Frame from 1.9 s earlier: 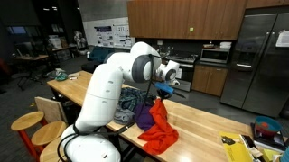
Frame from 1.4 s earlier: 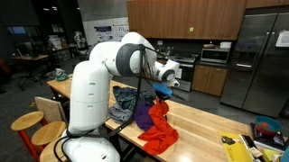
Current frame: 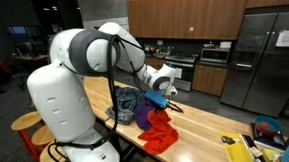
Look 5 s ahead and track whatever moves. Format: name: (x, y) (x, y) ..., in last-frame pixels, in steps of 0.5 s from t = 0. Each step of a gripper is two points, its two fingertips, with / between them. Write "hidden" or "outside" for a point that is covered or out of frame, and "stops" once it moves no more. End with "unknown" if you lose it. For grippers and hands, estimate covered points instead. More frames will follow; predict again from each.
red cloth: (159, 133) (159, 134) (159, 134) (159, 135) (159, 135) (159, 136) (158, 137) stops
gripper: (156, 113)/(156, 112) (156, 114)/(156, 114) (156, 115)/(156, 115) (155, 114)/(155, 114) (153, 116)/(153, 116) (154, 120)/(154, 120) (157, 124)/(157, 123) (157, 124)/(157, 123) (160, 126)/(154, 121) (167, 124)/(157, 116) (170, 120)/(160, 113)

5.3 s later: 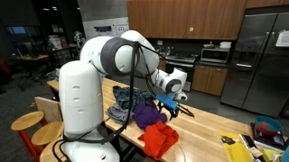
red cloth: (158, 139) (158, 139) (158, 139) (158, 139) (158, 139) (158, 139) (158, 139) (159, 141) (158, 141) (155, 138) (152, 135)
gripper: (170, 120)/(160, 113) (172, 123)/(164, 116) (172, 123)/(165, 115) (172, 123)/(165, 115) (172, 123)/(165, 115) (172, 123)/(165, 115) (174, 126)/(166, 119) (180, 138)/(169, 132) (182, 141)/(170, 136) (166, 129)/(157, 126) (157, 122)/(154, 121)

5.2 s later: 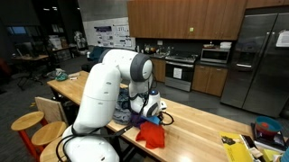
red cloth: (151, 134) (159, 135) (172, 137) (176, 134) (179, 131) (181, 131) (183, 131) stops
gripper: (157, 122)/(155, 121) (172, 127)/(170, 125) (190, 131)/(188, 128) (189, 122)/(187, 120) (192, 118)/(190, 116) (195, 118)/(191, 114) (198, 122)/(190, 114) (191, 132)/(182, 123) (207, 142)/(194, 132) (192, 145)/(179, 137) (179, 120)/(166, 118)

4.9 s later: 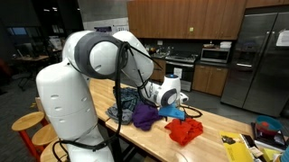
gripper: (180, 124)/(167, 121) (174, 110)/(162, 109) (183, 120)/(171, 116) (188, 122)/(176, 117) (186, 120)/(175, 115) (187, 120)/(175, 115) (187, 121)/(175, 116) (191, 123)/(178, 118) (191, 122)/(179, 117) (187, 124)/(181, 121) (184, 124)/(183, 124)

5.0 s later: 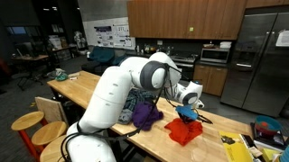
red cloth: (184, 131) (184, 131) (188, 131) (191, 130) stops
gripper: (184, 124)/(183, 124) (186, 128)/(185, 128) (189, 128)/(189, 127) (197, 126)/(192, 124) (207, 125)/(196, 120) (207, 121)/(193, 115) (205, 120)/(192, 114) (199, 125)/(187, 119) (197, 128)/(185, 122) (195, 130)/(184, 124) (196, 132)/(185, 126)

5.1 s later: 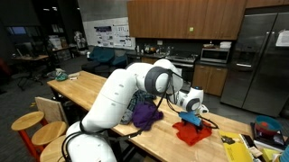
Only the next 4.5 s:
red cloth: (192, 131) (193, 130) (193, 130) (193, 131) (194, 132) (196, 133) (197, 133) (196, 131) (193, 126) (186, 121)
gripper: (197, 132)/(186, 126) (196, 130)/(186, 125) (198, 126)/(187, 122) (199, 127)/(188, 123) (201, 130)/(190, 126) (199, 130)/(192, 127) (197, 129)/(194, 128) (197, 128)/(194, 127) (192, 121)/(190, 120) (184, 115)/(182, 115)

